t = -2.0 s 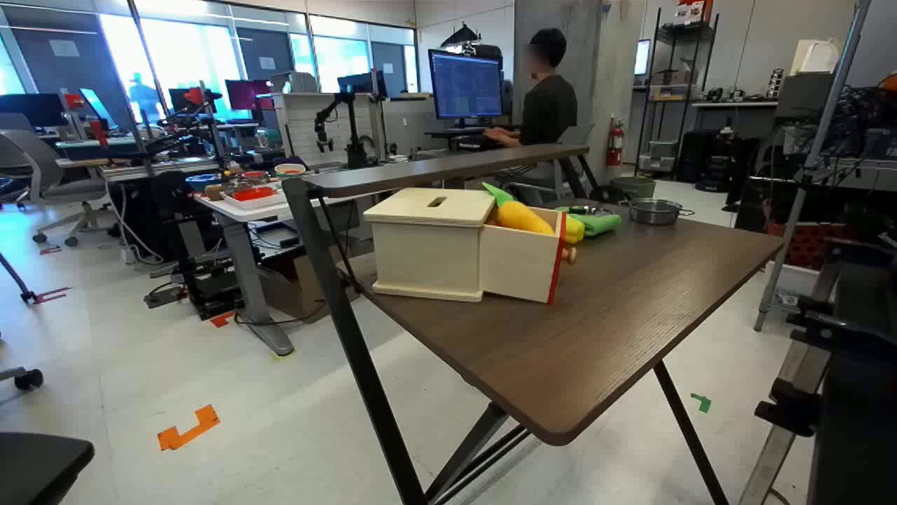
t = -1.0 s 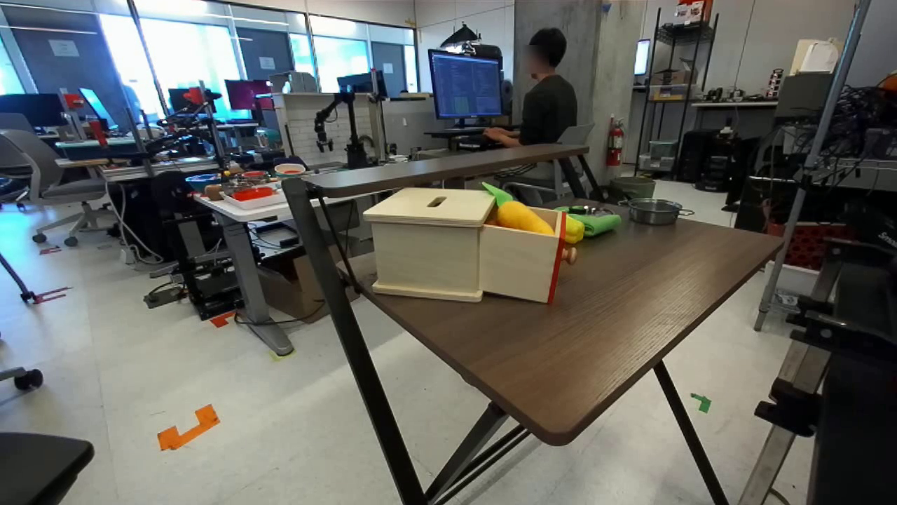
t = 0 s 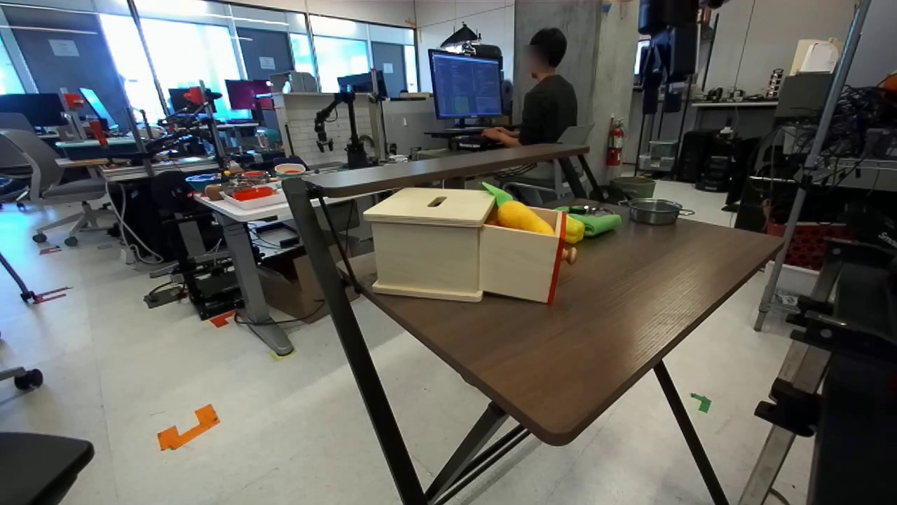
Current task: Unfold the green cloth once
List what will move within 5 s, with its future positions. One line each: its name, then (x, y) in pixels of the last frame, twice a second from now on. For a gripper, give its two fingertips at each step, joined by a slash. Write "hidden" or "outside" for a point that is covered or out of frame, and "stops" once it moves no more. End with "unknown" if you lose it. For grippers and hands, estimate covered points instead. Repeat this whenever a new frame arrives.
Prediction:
gripper: (652, 113)/(672, 112) (642, 127)/(662, 131) (646, 149)/(673, 153) (638, 168)/(669, 172) (609, 174)/(638, 181) (591, 190)/(620, 197) (586, 197)/(613, 205) (585, 201)/(606, 207) (589, 209)/(597, 212) (579, 201)/(599, 208) (586, 211)/(591, 213)

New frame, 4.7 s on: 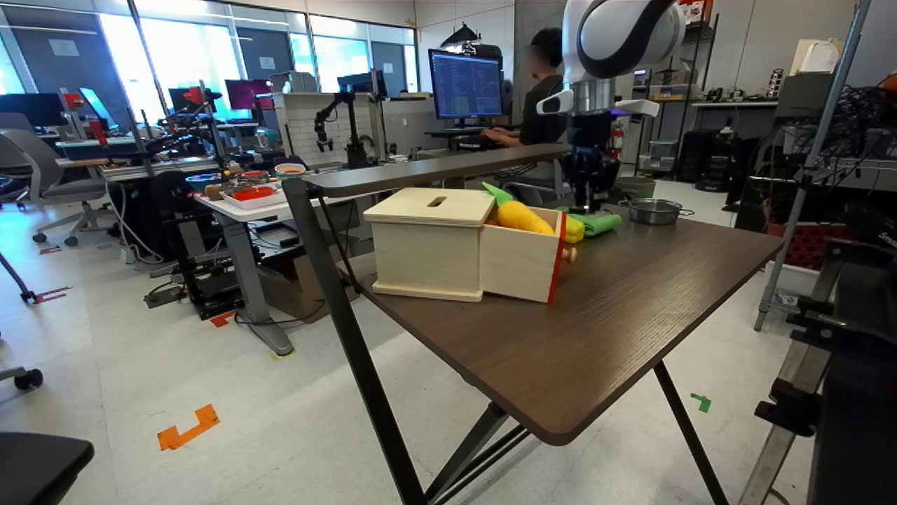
green cloth: (591, 222) (591, 222) (592, 222) (592, 223) (593, 223) (590, 217) (588, 211) (586, 205) (600, 210) (633, 229) (648, 248)
gripper: (582, 205)/(596, 210) (588, 214)/(588, 214) (585, 214)/(595, 218) (581, 209)/(605, 216) (588, 218)/(597, 221) (595, 220)/(595, 220) (590, 212)/(591, 212) (587, 181)/(588, 181) (634, 188)/(636, 188) (706, 215)/(707, 214) (727, 257)/(740, 250)

